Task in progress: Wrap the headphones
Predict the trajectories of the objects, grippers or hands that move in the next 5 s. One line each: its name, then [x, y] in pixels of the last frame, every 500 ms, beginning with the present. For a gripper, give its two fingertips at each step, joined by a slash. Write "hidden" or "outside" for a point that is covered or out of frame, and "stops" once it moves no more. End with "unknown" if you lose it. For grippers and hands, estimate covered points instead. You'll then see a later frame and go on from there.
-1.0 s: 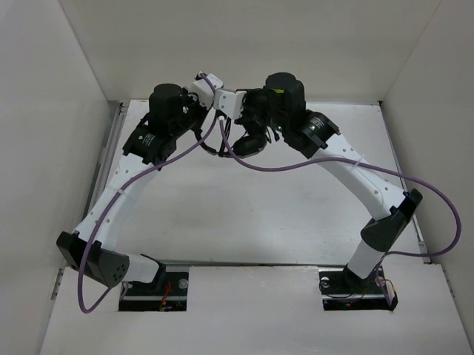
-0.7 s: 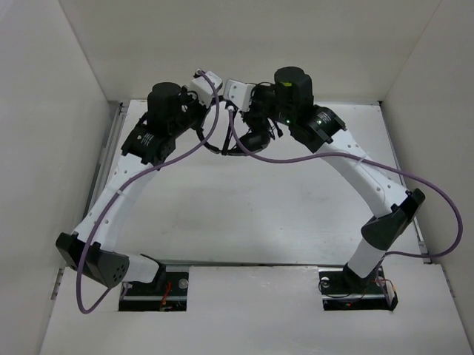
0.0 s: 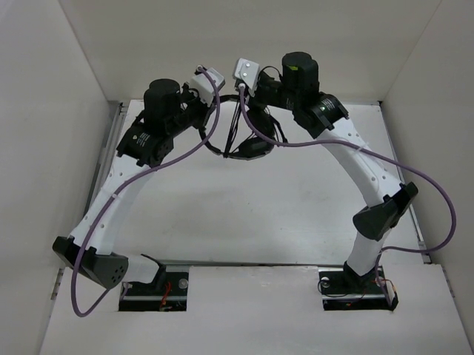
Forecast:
black wired headphones: [240, 128] [243, 134] [240, 135] [237, 131] [238, 133] [246, 148] [254, 154] stops
robot's left gripper: [213, 104]/[216, 106] [218, 109]/[220, 111] [216, 108]/[218, 110] [210, 104]/[212, 106] [209, 111]/[211, 113] [222, 129]/[225, 130] [232, 139]/[234, 140] [234, 145]/[236, 146] [234, 145]/[238, 146] [230, 142]/[242, 145] [200, 98]/[229, 109]
robot's right gripper: [237, 87]/[237, 87] [245, 87]/[245, 85] [257, 90]/[259, 85] [261, 134]/[261, 128] [272, 128]/[275, 121] [285, 125]/[291, 117] [296, 121]/[303, 114] [295, 125]/[302, 117] [295, 127]/[302, 119] [297, 128]/[305, 120] [323, 134]/[333, 127]

